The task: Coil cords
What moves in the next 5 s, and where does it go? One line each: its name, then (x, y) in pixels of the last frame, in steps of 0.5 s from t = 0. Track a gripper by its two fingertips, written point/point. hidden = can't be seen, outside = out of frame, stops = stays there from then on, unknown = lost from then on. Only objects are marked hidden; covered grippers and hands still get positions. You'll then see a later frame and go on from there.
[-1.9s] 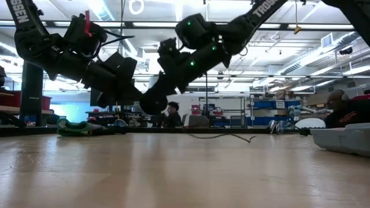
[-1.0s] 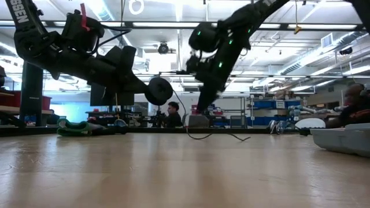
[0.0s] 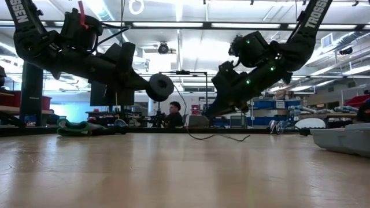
black spool: (160, 87) (160, 86) (161, 82) (161, 82) (163, 76) (164, 75) (164, 75) (159, 89) (160, 90) (161, 86) (160, 87)
thin black cord: (201, 125) (201, 125) (201, 122) (200, 121) (199, 118) (199, 117) (194, 119) (173, 115) (165, 115) (164, 116) (160, 114)
robot's left gripper: (150, 87)/(150, 87) (151, 84)/(151, 84) (151, 82)/(151, 82) (151, 81)/(151, 81) (152, 76)/(152, 76) (155, 74)/(155, 74) (154, 74)/(154, 74) (152, 83)/(152, 83) (150, 90)/(150, 90) (152, 84)/(152, 84) (151, 86)/(151, 86)
robot's right gripper: (204, 114)/(206, 114) (201, 109)/(202, 109) (194, 116)/(197, 117) (188, 117)/(191, 119) (186, 114)/(189, 116) (185, 113)/(186, 115) (184, 116)/(184, 116) (151, 116)/(151, 116) (149, 104)/(149, 104) (145, 98)/(145, 98) (147, 100)/(147, 100)

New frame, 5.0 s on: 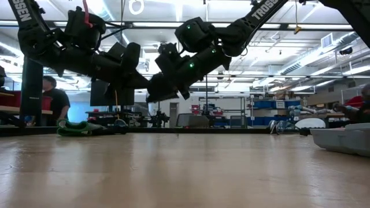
black spool: (160, 87) (160, 86) (157, 89) (158, 84) (159, 83) (158, 83) (158, 86) (156, 92) (154, 98) (154, 102) (154, 102)
thin black cord: (160, 114) (169, 120) (175, 120) (185, 118) (190, 116) (192, 115) (186, 114) (172, 115) (158, 115) (155, 115) (171, 114)
robot's left gripper: (151, 86)/(151, 86) (151, 83)/(151, 83) (148, 87)/(148, 87) (149, 85)/(149, 85) (150, 81)/(150, 81) (149, 81)/(149, 81) (150, 80)/(150, 80) (149, 85)/(149, 85) (146, 94)/(146, 94) (145, 98)/(145, 98) (146, 98)/(146, 98)
robot's right gripper: (147, 100)/(147, 100) (163, 120)/(164, 121) (200, 117)/(200, 117) (221, 92)/(223, 94) (190, 103)/(192, 105) (191, 103)/(192, 104) (186, 110)/(186, 110) (146, 101)/(146, 101) (146, 89)/(146, 89) (155, 89)/(155, 89) (171, 101)/(172, 101)

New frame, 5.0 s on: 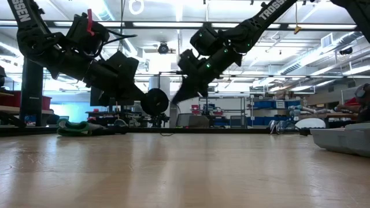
black spool: (154, 102) (158, 95) (158, 95) (160, 91) stops
thin black cord: (171, 114) (178, 104) (178, 104) (178, 103) (178, 102) (178, 102) (178, 102) (176, 105) (175, 104) (174, 107) (178, 103)
robot's left gripper: (146, 98)/(146, 98) (150, 92)/(150, 92) (150, 92)/(150, 92) (151, 88)/(151, 88) stops
robot's right gripper: (171, 101)/(172, 101) (216, 131)/(216, 131) (220, 111)/(220, 111) (202, 117)/(202, 117) (179, 117)/(181, 118) (179, 115)/(182, 117) (173, 111)/(175, 112) (177, 125)/(177, 126) (174, 120)/(175, 122) (175, 121)/(175, 121) (180, 122)/(180, 122)

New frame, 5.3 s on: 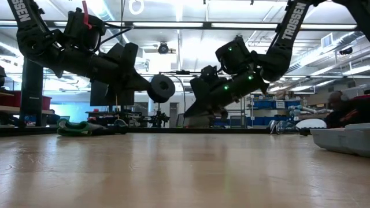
black spool: (161, 88) (162, 81) (162, 79) (165, 79) (168, 80) (174, 95) (175, 115) (175, 122) (175, 122) (175, 122) (168, 121)
thin black cord: (181, 101) (177, 102) (174, 101) (168, 102) (161, 102) (160, 100) (164, 102) (168, 108) (168, 107) stops
robot's left gripper: (152, 87)/(152, 87) (154, 79)/(154, 79) (152, 80)/(152, 80) (152, 73)/(152, 73) (155, 78)/(155, 78) (165, 91)/(165, 91) (166, 110)/(166, 110) (165, 117)/(165, 117) (166, 118)/(166, 118) (167, 119)/(167, 119) (162, 119)/(162, 119)
robot's right gripper: (184, 116)/(184, 116) (176, 117)/(176, 117) (171, 112)/(171, 112) (162, 105)/(162, 105) (157, 98)/(157, 98) (155, 92)/(155, 92) (161, 96)/(161, 96) (176, 98)/(176, 98) (196, 117)/(196, 117) (216, 100)/(216, 100) (193, 105)/(193, 105)

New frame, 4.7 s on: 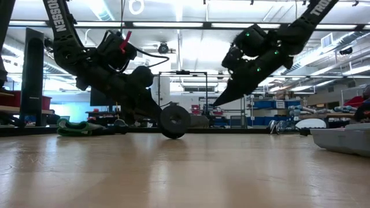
black spool: (175, 122) (165, 119) (161, 116) (158, 112) (153, 106) (153, 106) (153, 103) (153, 98) (154, 96) (157, 102) (160, 113)
thin black cord: (168, 105) (164, 106) (162, 106) (160, 103) (157, 96) (156, 95) (155, 94) (154, 92) (154, 91) (161, 98) (173, 112)
robot's left gripper: (166, 119)/(166, 119) (158, 119)/(158, 119) (156, 115)/(156, 115) (153, 111)/(153, 111) (149, 107)/(149, 107) (149, 106)/(149, 106) (147, 102)/(147, 102) (150, 95)/(150, 95) (150, 97)/(150, 97) (153, 100)/(153, 100) (158, 113)/(158, 113)
robot's right gripper: (215, 104)/(215, 104) (180, 106)/(180, 105) (175, 109)/(174, 107) (170, 104)/(169, 102) (163, 96)/(161, 92) (160, 92)/(158, 88) (161, 94)/(159, 90) (150, 98)/(150, 94) (150, 97)/(149, 97) (157, 108)/(157, 108) (177, 128)/(177, 128)

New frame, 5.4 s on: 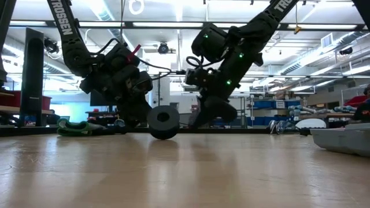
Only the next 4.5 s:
black spool: (163, 122) (172, 121) (174, 115) (170, 115) (165, 119) (163, 122) (164, 120) (165, 120) (164, 123) (161, 124)
thin black cord: (183, 123) (188, 127) (179, 120) (167, 113) (160, 111) (160, 115) (160, 119) (159, 125) (159, 133) (159, 133)
robot's left gripper: (158, 121)/(158, 121) (161, 123)/(161, 123) (171, 107)/(171, 107) (170, 109)/(170, 109) (167, 115)/(167, 115) (167, 117)/(167, 117) (168, 115)/(168, 115) (169, 112)/(171, 110) (164, 114)/(168, 111) (164, 101)/(166, 98)
robot's right gripper: (191, 128)/(191, 128) (202, 135)/(202, 135) (176, 121)/(176, 121) (159, 115)/(159, 115) (157, 105)/(157, 105) (160, 105)/(160, 105) (194, 94)/(194, 94) (211, 107)/(211, 107) (212, 108)/(212, 108) (212, 110)/(212, 110)

